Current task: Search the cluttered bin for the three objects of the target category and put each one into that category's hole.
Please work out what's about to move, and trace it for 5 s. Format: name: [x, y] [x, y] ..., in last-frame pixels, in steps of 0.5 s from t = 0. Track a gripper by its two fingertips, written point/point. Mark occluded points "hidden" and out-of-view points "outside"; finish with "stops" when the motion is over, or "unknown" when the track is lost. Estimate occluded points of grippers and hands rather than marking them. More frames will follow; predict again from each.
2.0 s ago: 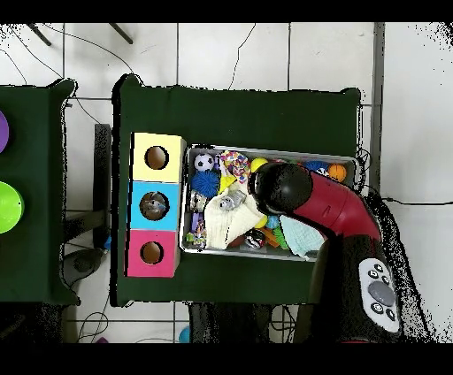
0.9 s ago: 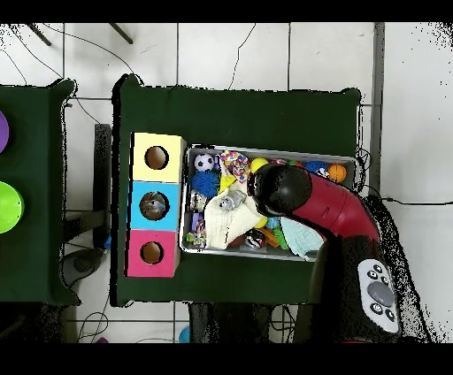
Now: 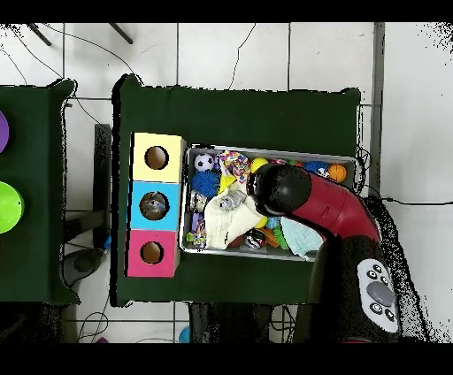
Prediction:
gripper: [262, 183]/[277, 184] [260, 183]/[274, 183] [259, 183]/[273, 183] [258, 183]/[273, 183] [258, 183]/[273, 183] [257, 183]/[272, 183] [258, 180]/[273, 180] [259, 175]/[273, 176] [259, 175]/[273, 175] [254, 176]/[268, 176] [249, 179]/[263, 179]

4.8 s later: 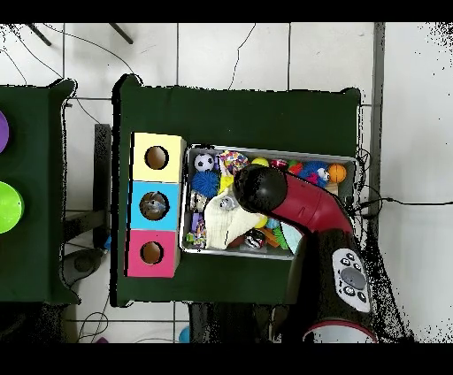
gripper: [250, 177]/[265, 177] [247, 186]/[261, 186] [241, 198]/[255, 197] [242, 201]/[255, 201] [248, 206]/[261, 206] [253, 211]/[266, 210] [254, 210]/[267, 209] [260, 207]/[261, 207] [260, 207]/[260, 207] [266, 206]/[266, 206] [276, 202]/[276, 202]

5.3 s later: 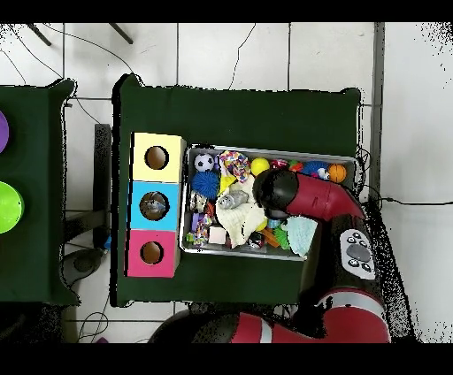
cream knitted cloth: [242, 210] [248, 201] [258, 190] [262, 186] [264, 186] [266, 186] stops
silver wrapped packet: [234, 200] [234, 195] [234, 187] [237, 185] stops
gripper: [277, 199]/[277, 199] [281, 181]/[281, 181] [286, 163]/[286, 163] [290, 155]/[290, 155] [297, 166]/[297, 166] [301, 173]/[301, 173] [300, 176]/[314, 173] [298, 178]/[313, 175] [285, 181]/[299, 179] [268, 184]/[282, 183] [256, 186]/[270, 186]

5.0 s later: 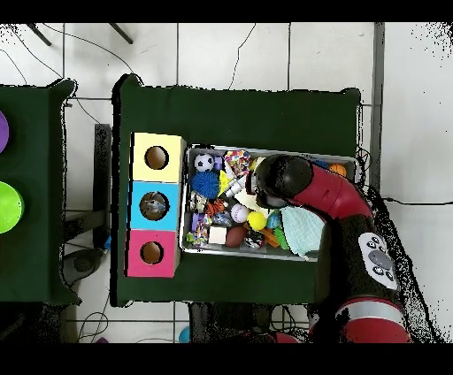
gripper: [256, 186]/[270, 186] [244, 192]/[258, 192] [229, 201]/[243, 201] [222, 204]/[235, 204] [223, 204]/[235, 205] [222, 206]/[235, 206] [222, 206]/[235, 207] [222, 207]/[235, 207] [220, 208]/[233, 208] [228, 212]/[228, 212] [231, 213]/[231, 213]

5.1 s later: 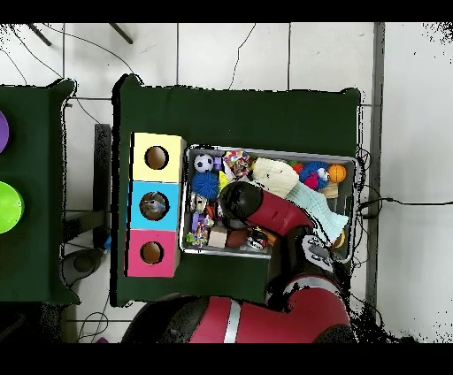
gripper: [231, 213]/[231, 213] [231, 213]/[231, 213] [231, 213]/[231, 213] [231, 213]/[231, 213] [231, 213]/[231, 213] [231, 212]/[231, 212] [224, 214]/[236, 213] [225, 214]/[237, 214] [226, 215]/[239, 214] [229, 217]/[241, 216] [230, 217]/[243, 216]

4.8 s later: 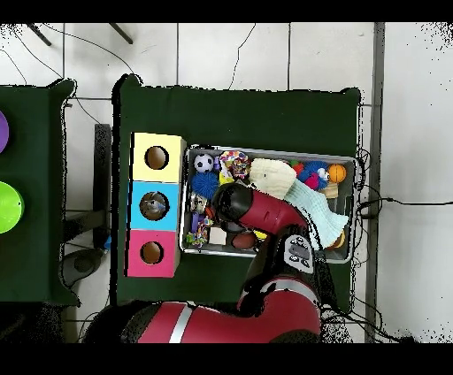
gripper: [230, 216]/[243, 216] [230, 217]/[243, 216] [232, 220]/[245, 219] [240, 226]/[253, 224] [242, 227]/[254, 226] [241, 228]/[254, 227] [243, 228]/[253, 227] [248, 226]/[248, 226] [248, 227]/[248, 227] [250, 223]/[250, 223] [251, 220]/[251, 220]

